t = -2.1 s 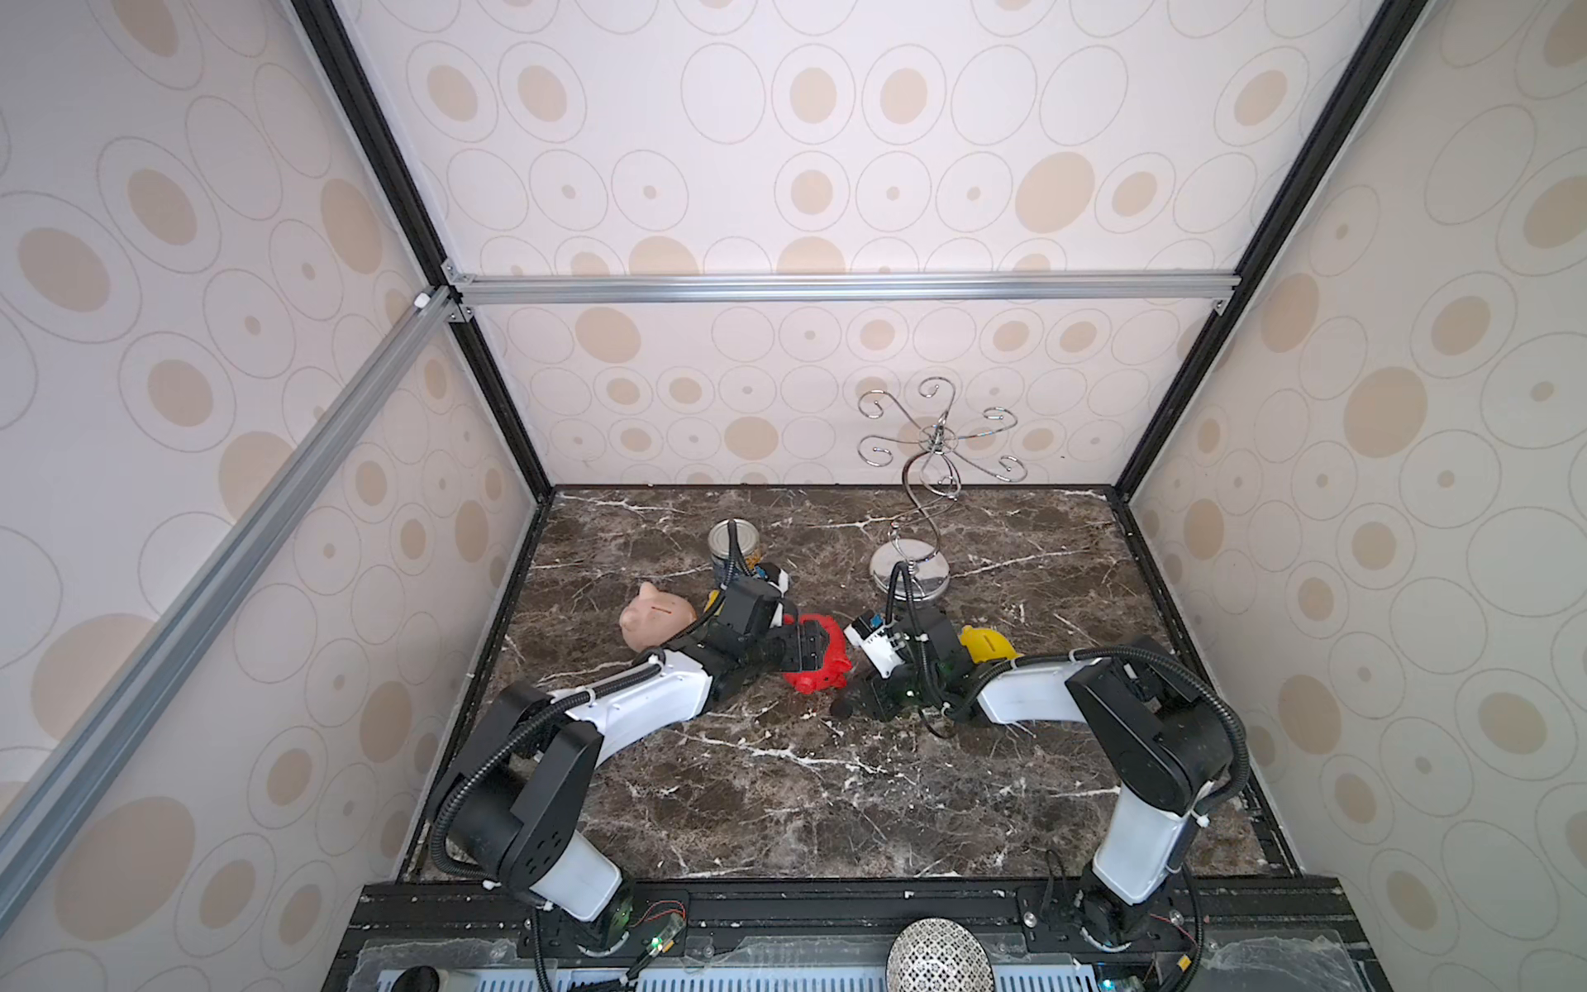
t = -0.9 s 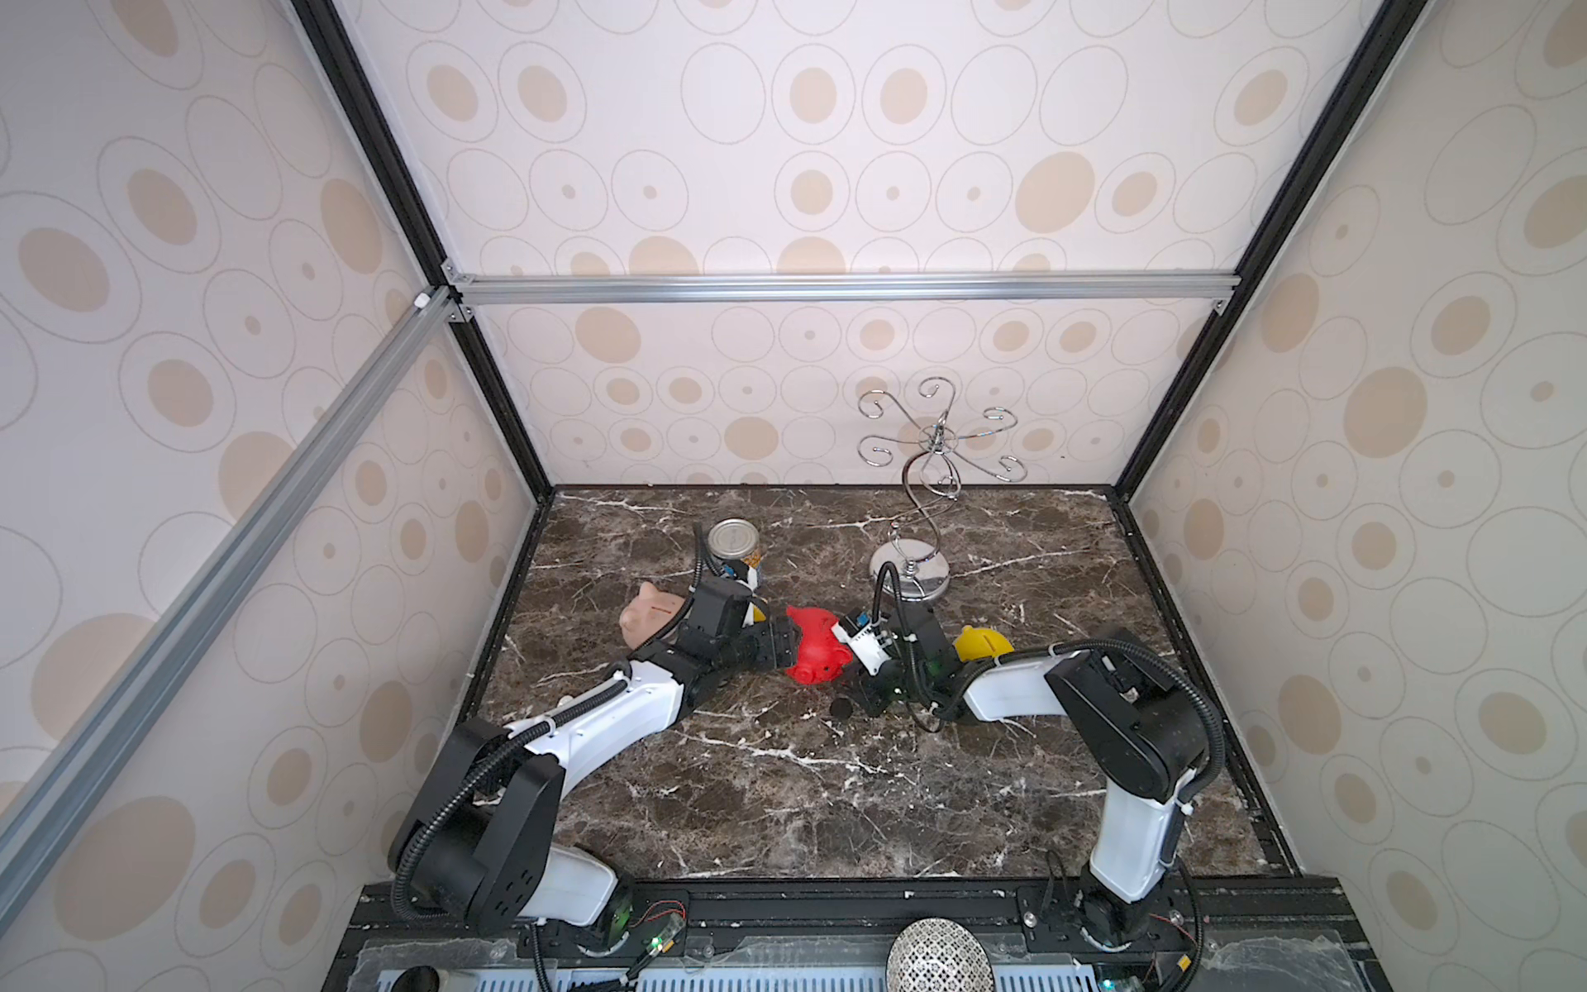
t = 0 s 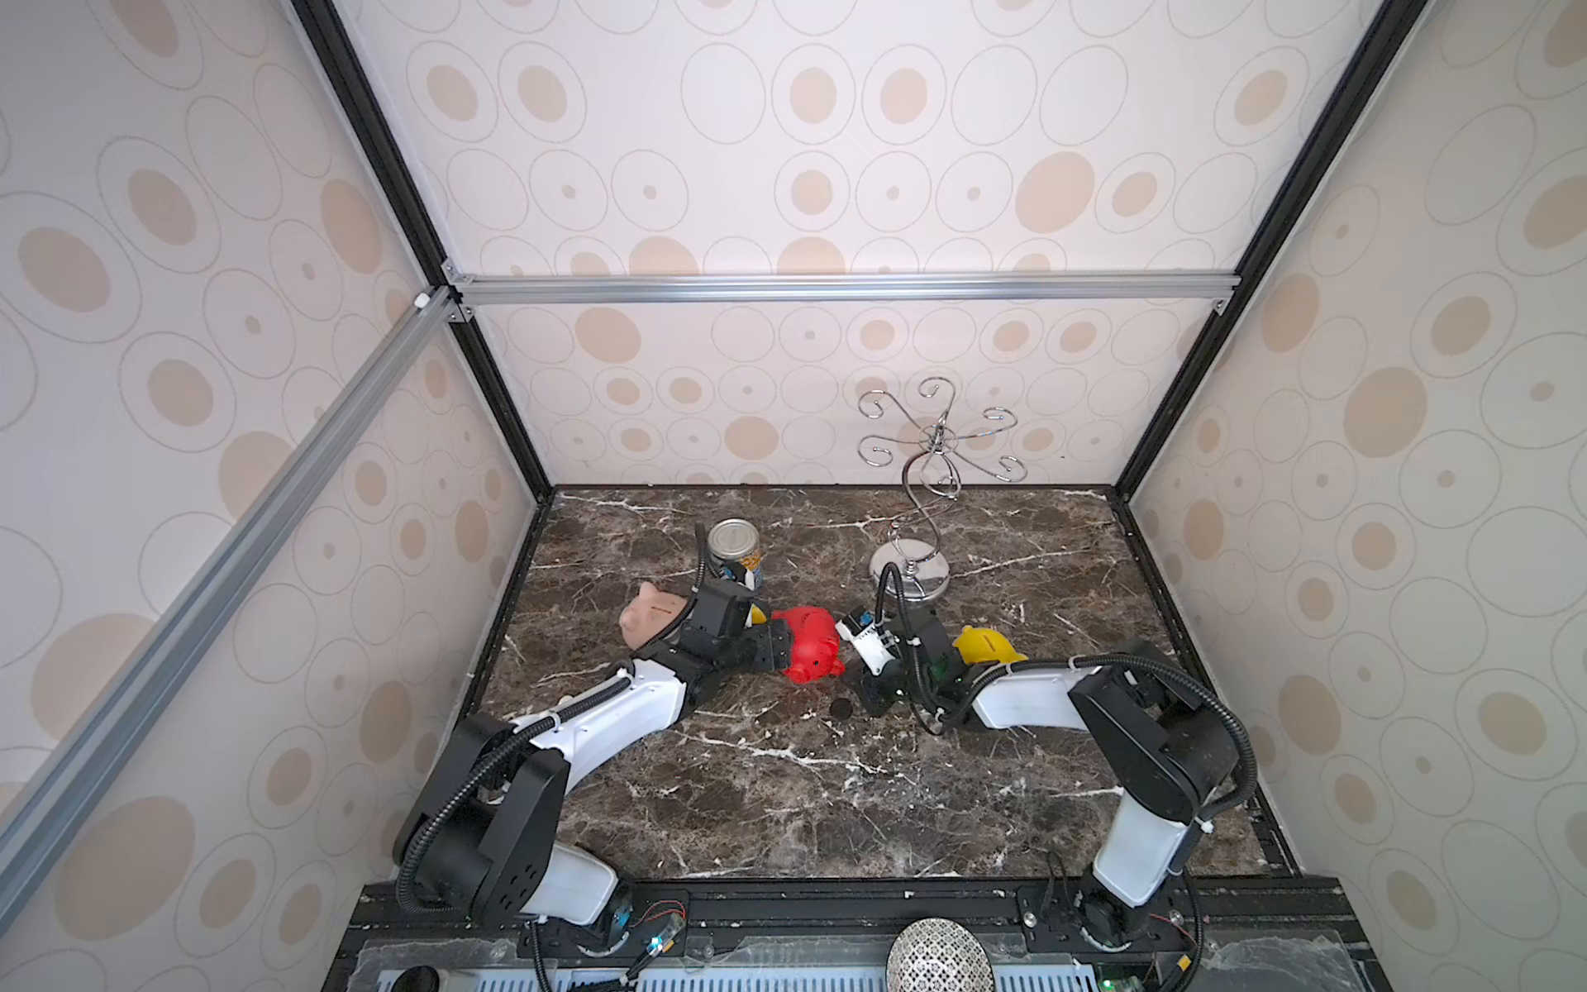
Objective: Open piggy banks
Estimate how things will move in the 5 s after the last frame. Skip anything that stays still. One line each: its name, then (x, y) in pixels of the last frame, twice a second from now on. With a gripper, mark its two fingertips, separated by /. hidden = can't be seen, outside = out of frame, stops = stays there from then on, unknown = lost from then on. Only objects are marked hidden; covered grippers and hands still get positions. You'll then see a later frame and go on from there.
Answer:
robot's left gripper: (741, 636)/(789, 633) (739, 635)/(785, 633) (748, 636)/(796, 635) (766, 583)/(814, 585) (767, 590)/(812, 596) stops
robot's right gripper: (840, 676)/(844, 673) (839, 676)/(845, 671) (835, 673)/(848, 660) (835, 666)/(849, 653) (835, 667)/(851, 652) (828, 664)/(847, 646) (833, 658)/(843, 649) (840, 656)/(847, 651) (850, 656)/(858, 649) (845, 633)/(854, 624) (838, 619)/(848, 609)

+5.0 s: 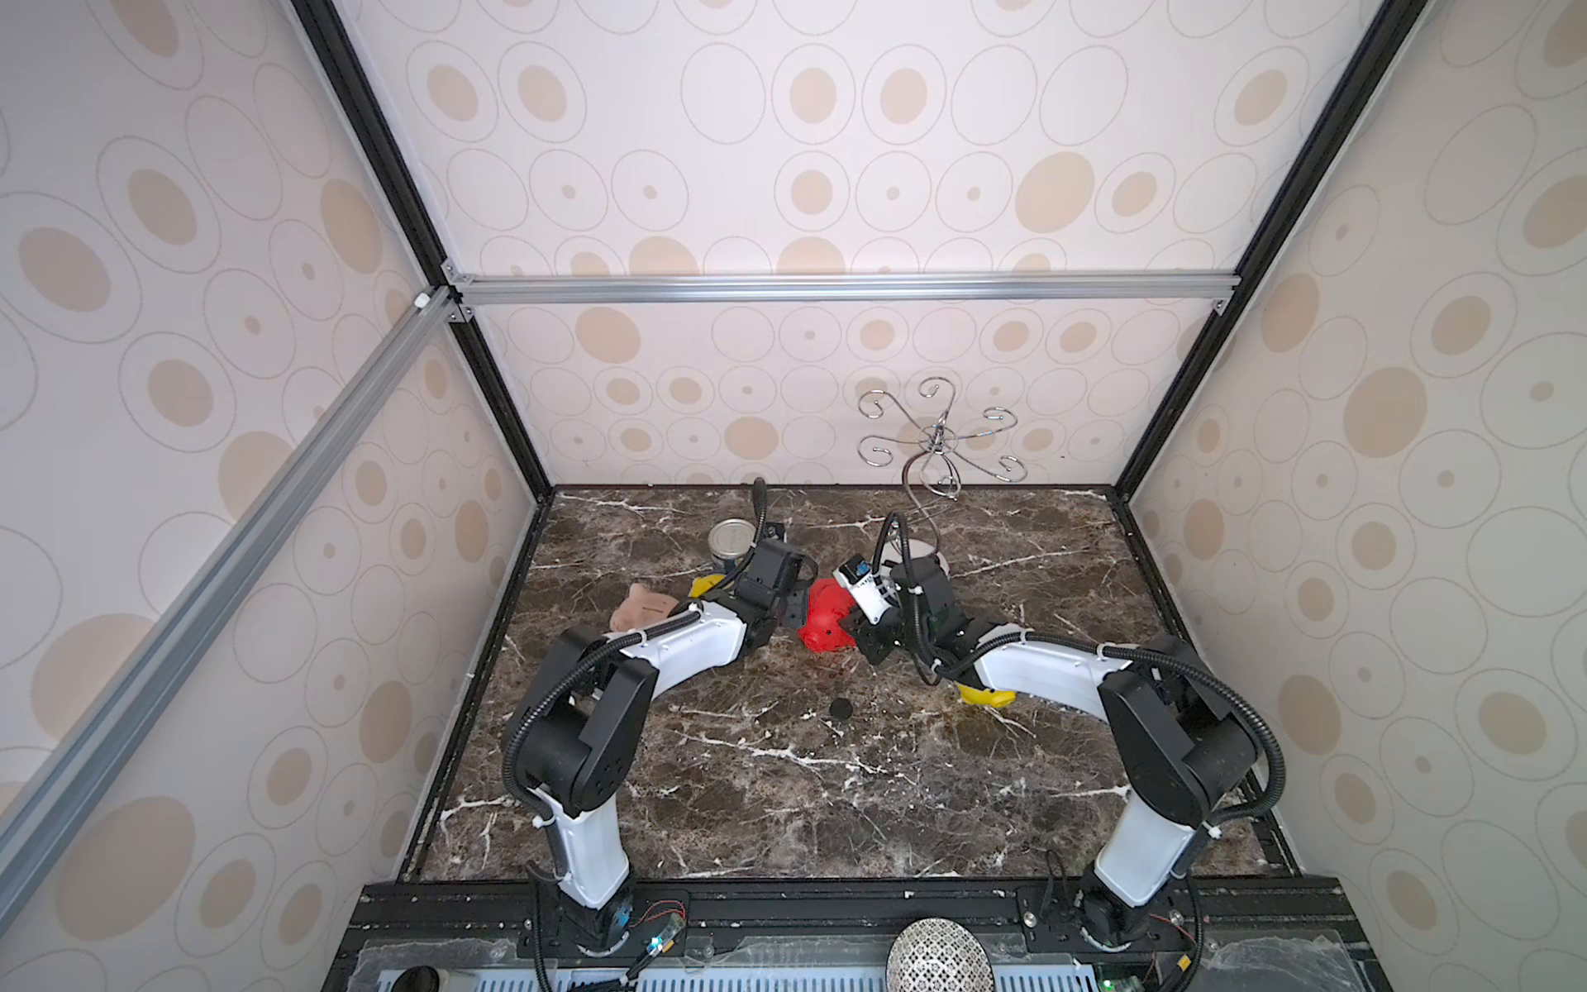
red piggy bank: (828, 618) (873, 652) (876, 650) (876, 648) (880, 643) (872, 643) (855, 648) (846, 648) (847, 639) stops
robot's left gripper: (762, 591)/(801, 595) (772, 637)/(811, 645) (775, 614)/(820, 620) (782, 620)/(832, 627) (775, 613)/(833, 620) (773, 617)/(831, 624) (772, 618)/(830, 627) (768, 617)/(826, 625) stops
robot's right gripper: (838, 618)/(848, 609) (822, 604)/(832, 595) (865, 602)/(889, 587) (881, 664)/(915, 645) (883, 656)/(919, 638) (857, 659)/(881, 644) (831, 663)/(849, 645) (852, 621)/(878, 603) (874, 636)/(899, 626) (888, 628)/(913, 618) (888, 611)/(918, 601)

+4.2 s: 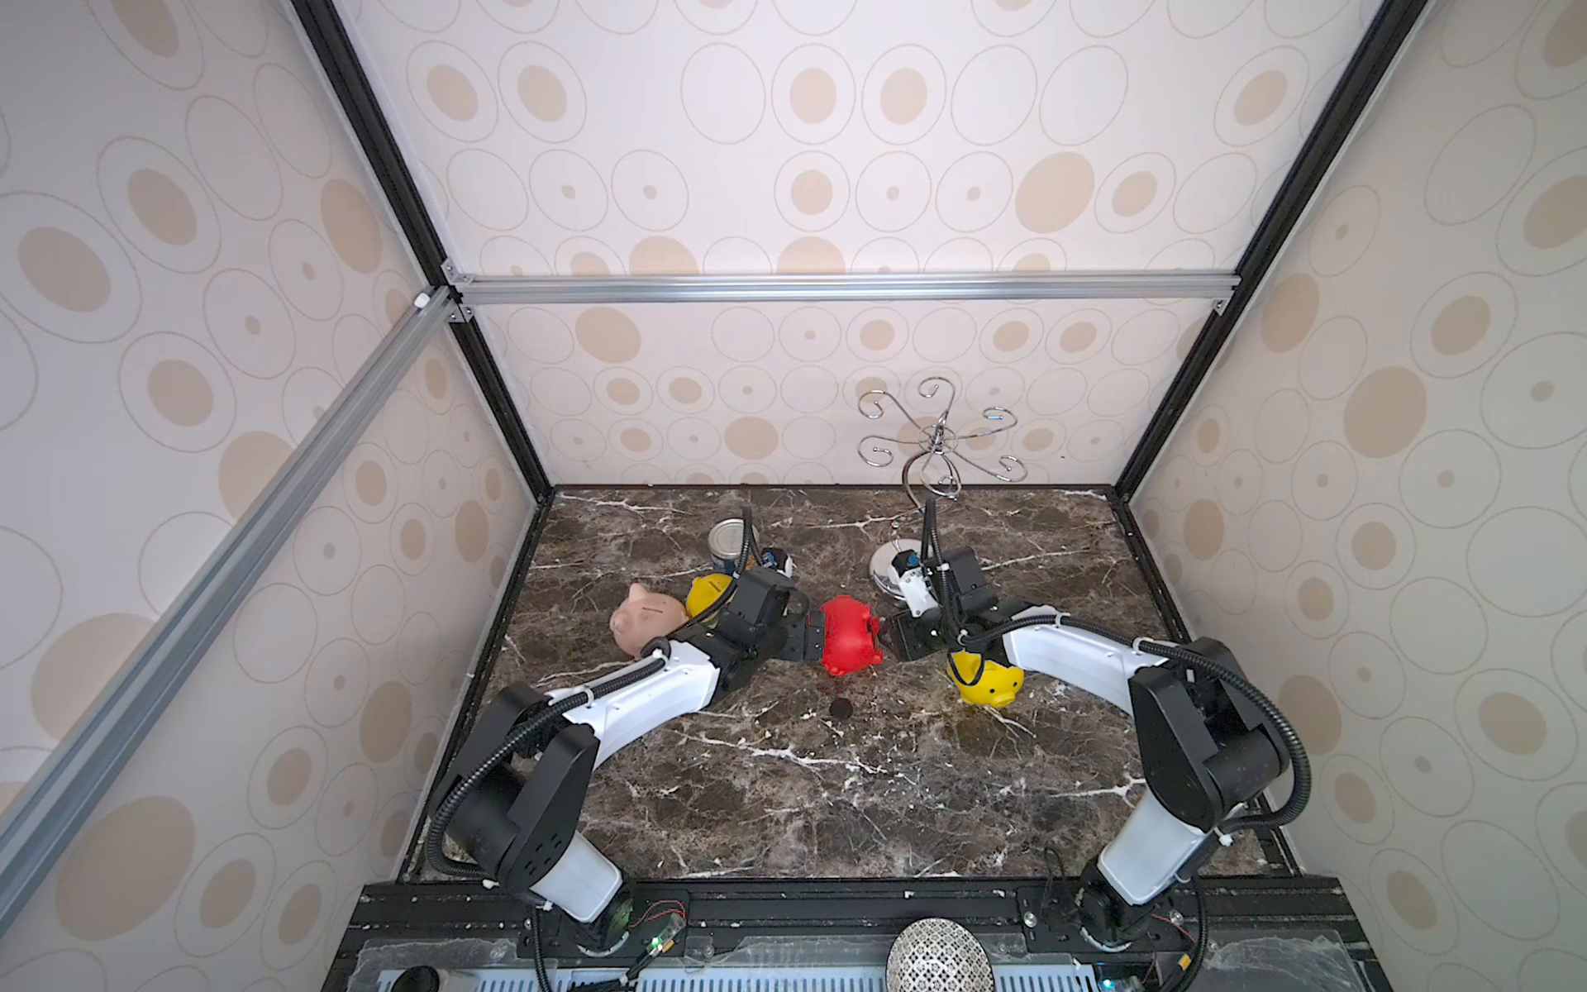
robot's right gripper: (881, 634)/(905, 625) (889, 617)/(917, 607) (889, 595)/(919, 585) (878, 591)/(905, 583) (878, 633)/(898, 626) (874, 640)/(891, 632) (887, 651)/(916, 629) (915, 599)/(933, 593) (891, 613)/(907, 606) (879, 634)/(892, 627) (880, 643)/(893, 636)

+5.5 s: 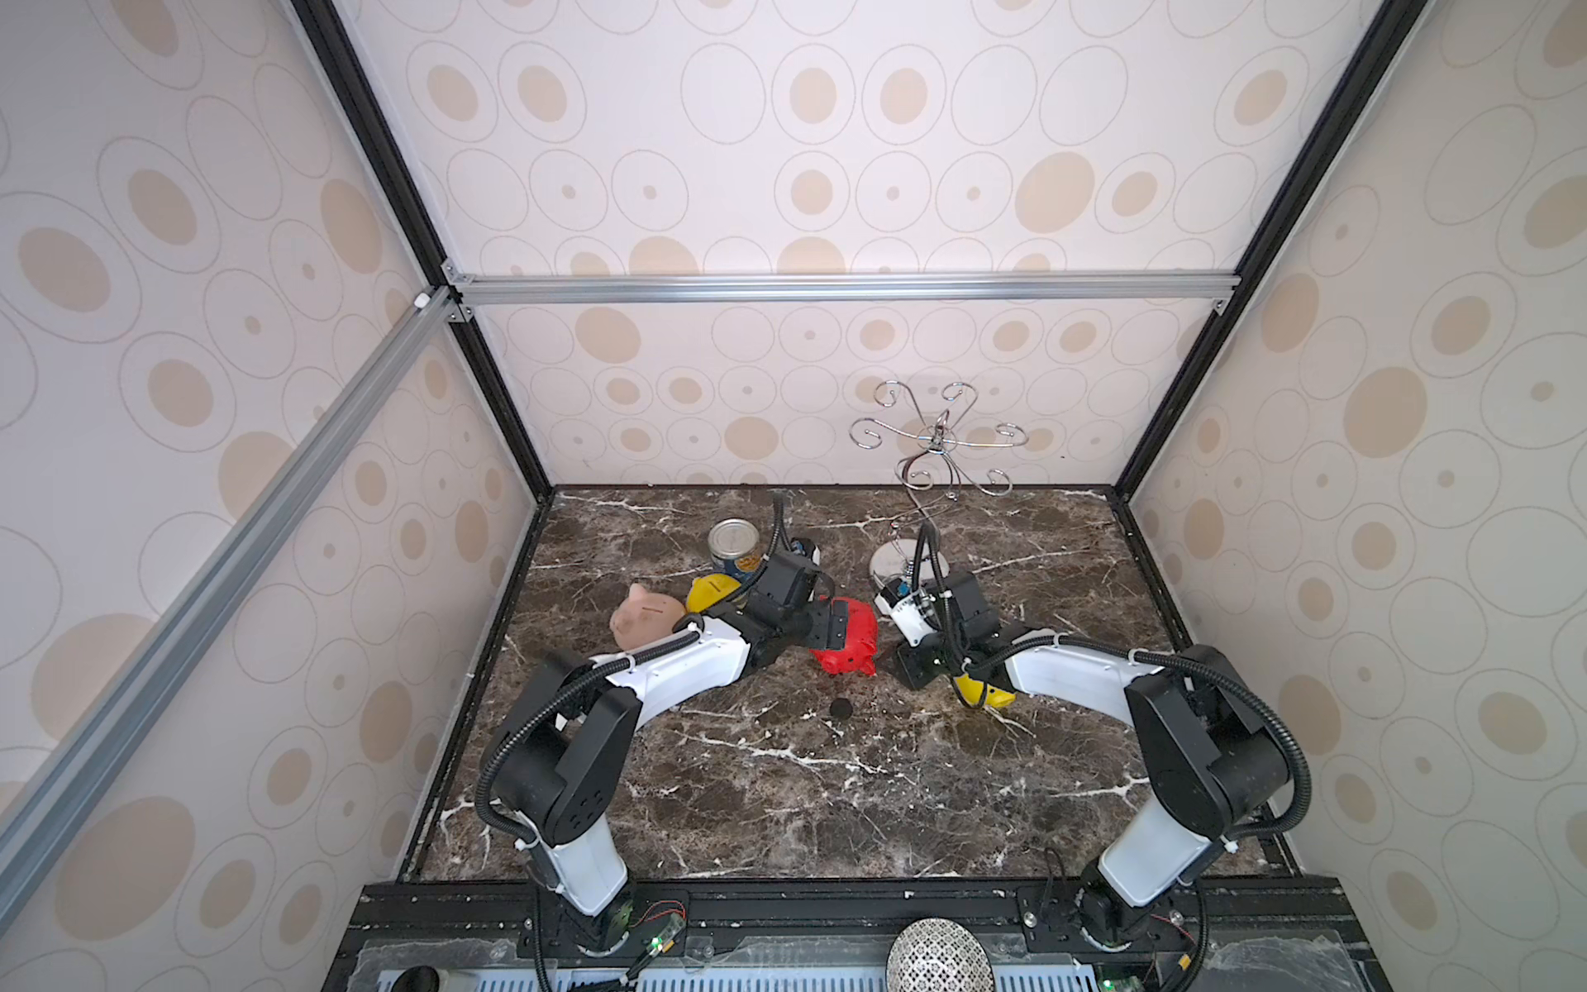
robot's left gripper: (790, 608)/(846, 616) (791, 607)/(846, 616) (791, 608)/(846, 616) (792, 608)/(846, 616) (788, 607)/(845, 616) (766, 599)/(827, 607) (759, 605)/(818, 612) (751, 607)/(809, 613) stops
robot's right gripper: (880, 662)/(892, 653) (866, 675)/(876, 665) (861, 673)/(872, 663) (862, 672)/(872, 663) (862, 670)/(868, 665) (862, 669)/(867, 664) (865, 670)/(869, 666) (865, 661)/(870, 657) (857, 648)/(862, 642) (851, 645)/(864, 632) (868, 644)/(898, 624)

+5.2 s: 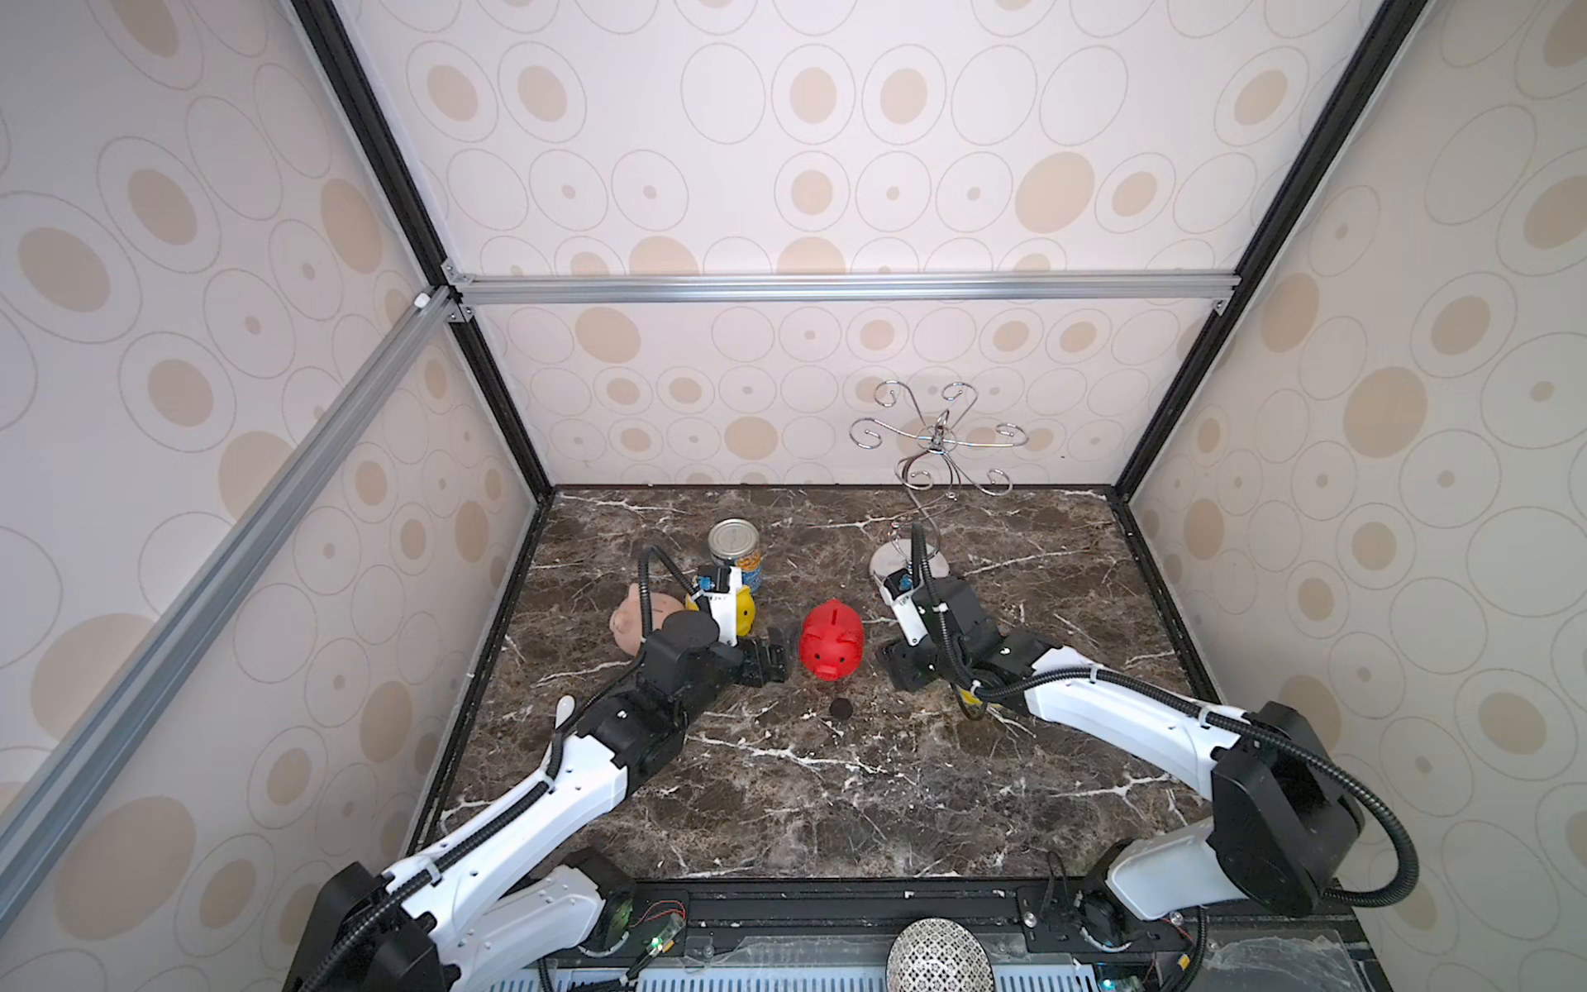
red piggy bank: (833, 640) (832, 638) (828, 629) (818, 600) stops
yellow piggy bank: (984, 667) (984, 667) (984, 667) (984, 667) (984, 667) (983, 668) (974, 678) (922, 674) (880, 660) (831, 680) (821, 684)
robot's left gripper: (737, 616)/(798, 623) (705, 648)/(766, 645) (708, 652)/(768, 649) stops
robot's right gripper: (878, 653)/(912, 635) (841, 669)/(885, 651) (811, 649)/(856, 632) (807, 609)/(846, 589) (829, 595)/(875, 575) (960, 624)/(1021, 623) (951, 650)/(1008, 658) (890, 642)/(940, 653) (861, 623)/(908, 639) (812, 642)/(857, 658) (806, 655)/(859, 662)

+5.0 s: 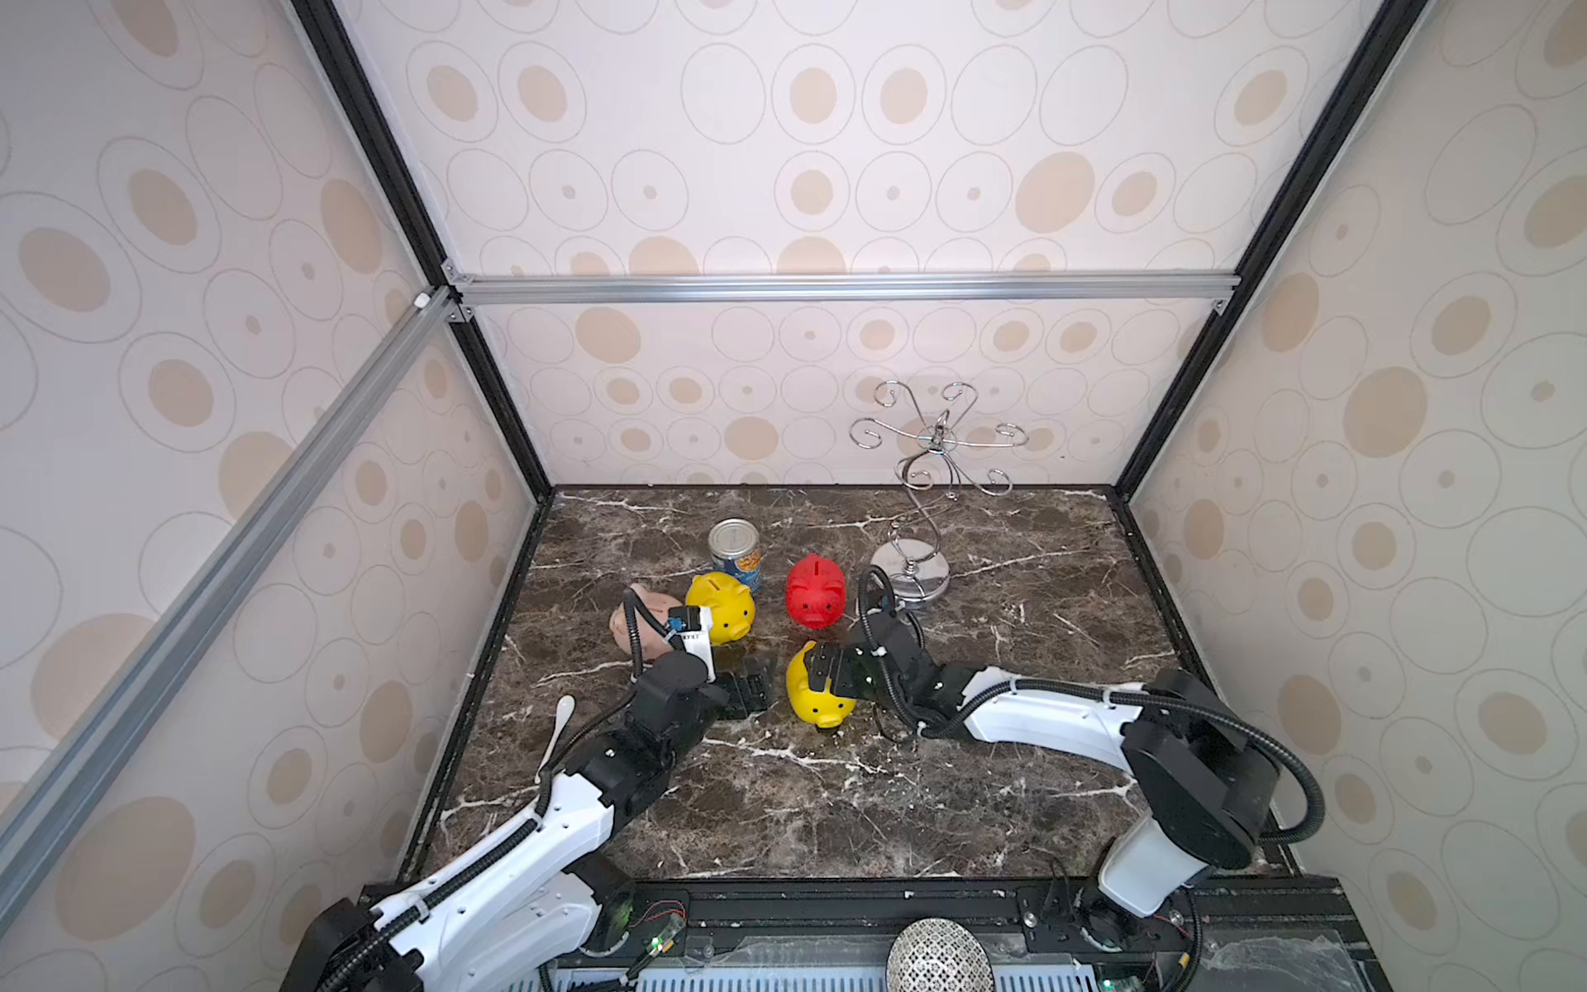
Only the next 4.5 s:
robot's right gripper: (806, 655)/(859, 662) (857, 652)/(908, 640) (830, 691)/(866, 678) (831, 690)/(841, 683) (811, 702)/(825, 685) (814, 703)/(825, 688) (811, 697)/(822, 682) (815, 686)/(821, 677) (856, 716)/(863, 708) (885, 689)/(894, 682)

